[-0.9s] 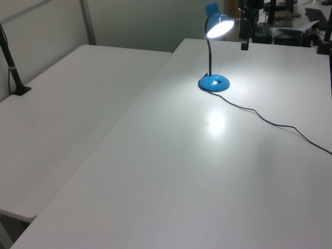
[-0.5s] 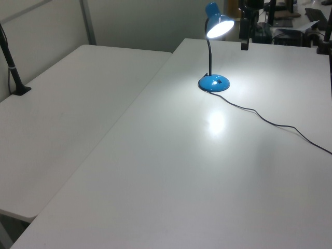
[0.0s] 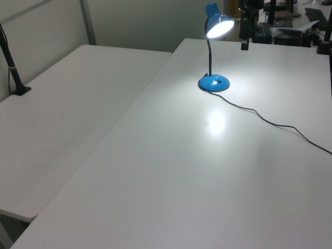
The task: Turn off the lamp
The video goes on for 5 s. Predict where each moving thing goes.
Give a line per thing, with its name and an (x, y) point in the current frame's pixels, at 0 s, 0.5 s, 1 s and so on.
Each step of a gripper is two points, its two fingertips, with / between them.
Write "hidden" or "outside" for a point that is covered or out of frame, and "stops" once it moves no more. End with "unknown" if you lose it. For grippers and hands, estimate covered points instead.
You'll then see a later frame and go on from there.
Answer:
gripper: (250, 39)/(244, 50) (251, 38)/(244, 49) (251, 38)/(244, 49) (248, 46)/(247, 49) (248, 47)/(248, 47) (243, 51)/(243, 51) (238, 70)/(238, 70) (228, 80)/(228, 80) (220, 84)/(220, 84) (217, 83)/(217, 83) (220, 80)/(220, 81)

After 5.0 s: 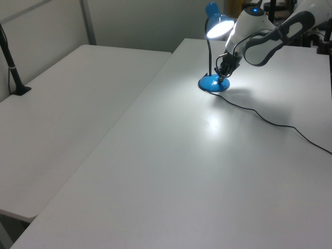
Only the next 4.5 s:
gripper: (220, 81)/(220, 81) (221, 82)/(220, 82) (221, 82)/(221, 83) (220, 88)/(220, 88) (224, 84)/(224, 84) (236, 70)/(236, 71) (246, 52)/(244, 58) (248, 43)/(244, 56) (249, 40)/(245, 53) (249, 39)/(245, 52)

